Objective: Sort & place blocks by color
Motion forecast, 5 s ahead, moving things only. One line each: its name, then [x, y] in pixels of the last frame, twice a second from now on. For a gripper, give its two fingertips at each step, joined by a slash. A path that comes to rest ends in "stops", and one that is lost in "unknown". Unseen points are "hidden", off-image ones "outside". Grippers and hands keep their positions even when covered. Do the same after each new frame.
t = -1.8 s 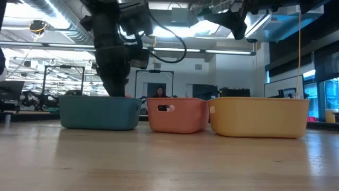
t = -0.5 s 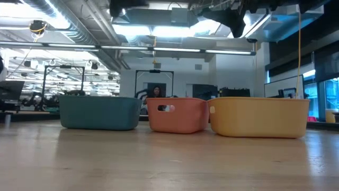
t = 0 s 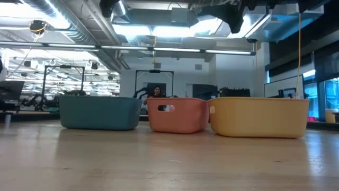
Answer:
robot's left gripper: outside outside outside outside outside outside outside outside [44, 3]/outside outside outside

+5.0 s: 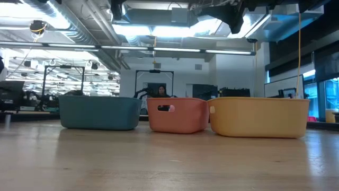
purple block: hidden hidden hidden [193, 3] [193, 3] [212, 6] [226, 6] [209, 40] [182, 99] hidden hidden
robot's left gripper: outside outside outside [196, 2]/outside [196, 3]/outside [183, 9]/outside outside outside stops
robot's right gripper: outside/[202, 11] outside/[202, 11] outside/[196, 6] outside/[191, 6] outside outside outside [192, 9]/[193, 15] [175, 91]/[178, 94] [176, 99]/[180, 102] [176, 84]/[182, 90]

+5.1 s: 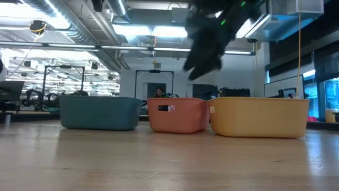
purple arch block: hidden hidden hidden hidden hidden hidden hidden hidden hidden [207, 18] [205, 2]
robot's right gripper: [182, 72]/[188, 80] [229, 35]/[231, 49] outside/[228, 12] [225, 4]/[228, 24] [261, 100]/[276, 100] [263, 125]/[281, 127] [267, 128]/[282, 129] [274, 129]/[280, 129] [254, 99]/[259, 102] [205, 20]/[206, 28] outside

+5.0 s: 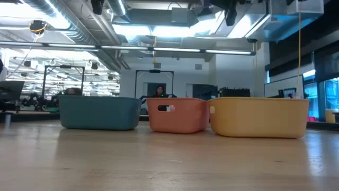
purple arch block: [205, 2] [199, 4] [177, 29] [168, 95] [169, 108] hidden hidden hidden hidden hidden hidden
robot's right gripper: outside outside [175, 26]/[175, 32] [176, 97]/[176, 100] [176, 110]/[177, 112] [184, 101]/[185, 105] [221, 43]/[221, 54] outside stops

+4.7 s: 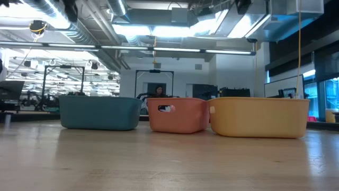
robot's left gripper: outside [92, 1]/[92, 1] [89, 19]/[89, 19] [87, 26]/[87, 26] stops
robot's right gripper: outside outside outside outside outside outside outside [264, 20]/[264, 20] [268, 45]/[268, 45] [276, 51]/[275, 52] [276, 51]/[275, 52]

